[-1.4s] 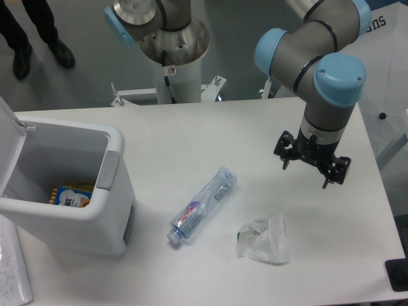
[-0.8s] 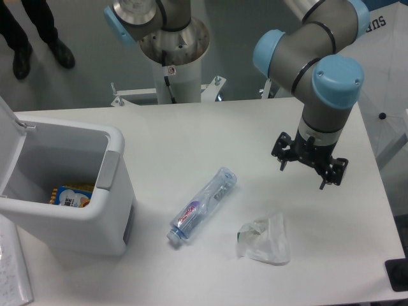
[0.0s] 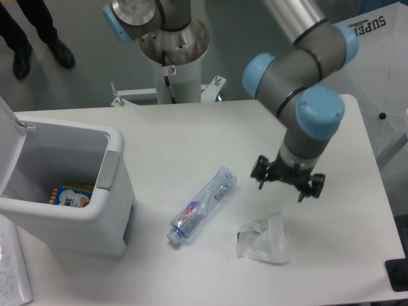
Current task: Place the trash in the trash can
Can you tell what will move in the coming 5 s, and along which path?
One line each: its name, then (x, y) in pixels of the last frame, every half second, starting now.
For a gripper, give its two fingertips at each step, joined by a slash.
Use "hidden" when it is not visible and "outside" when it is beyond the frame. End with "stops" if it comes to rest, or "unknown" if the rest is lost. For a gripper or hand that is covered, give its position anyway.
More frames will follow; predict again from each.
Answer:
crumpled white plastic wrapper: (265, 240) (265, 240) (265, 240) (265, 240) (272, 244) (275, 240) (265, 242) (256, 244) (195, 222) (120, 194) (58, 169)
gripper: (300, 197)/(263, 186) (282, 227)/(246, 218) (269, 233)/(235, 222) (268, 235)/(237, 226) (253, 236)/(253, 236) (255, 234)/(255, 234) (258, 234)/(258, 234) (240, 232)/(240, 232) (196, 210)/(196, 210) (104, 166)/(104, 166) (41, 144)/(41, 144)

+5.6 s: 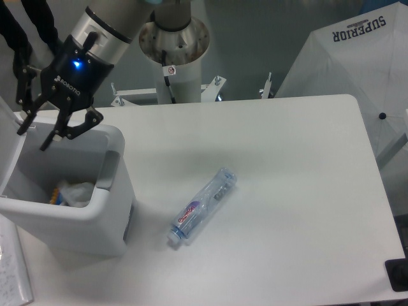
clear plastic water bottle: (203, 206) (203, 206) (203, 206) (203, 206) (203, 206) (203, 206) (203, 206) (203, 206) (203, 206) (201, 205) (192, 201)
gripper: (61, 152)/(12, 120) (103, 161)/(54, 132) (182, 206)/(136, 184) (210, 228)/(169, 210) (220, 244)/(181, 232) (202, 246)/(165, 235) (196, 243)/(161, 230) (200, 244)/(166, 231) (196, 245)/(166, 232) (185, 242)/(169, 235) (179, 239)/(176, 238)

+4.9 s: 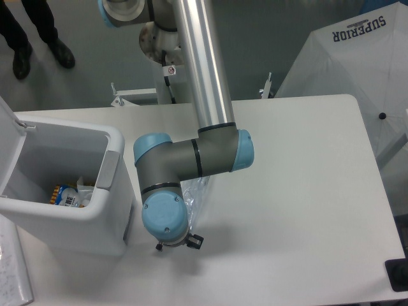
clear plastic water bottle: (191, 201) (202, 200) (211, 201) (211, 210) (202, 220) (172, 216) (116, 189) (67, 164) (58, 166) (50, 173) (46, 189)
gripper: (179, 239)/(175, 238) (183, 238)/(180, 237) (203, 243)/(201, 242) (213, 253)/(211, 252) (202, 245)/(200, 244) (175, 232)/(172, 231) (111, 181)/(108, 179) (24, 138)/(21, 135) (8, 141)/(3, 133) (31, 155)/(4, 113) (48, 158)/(19, 112)

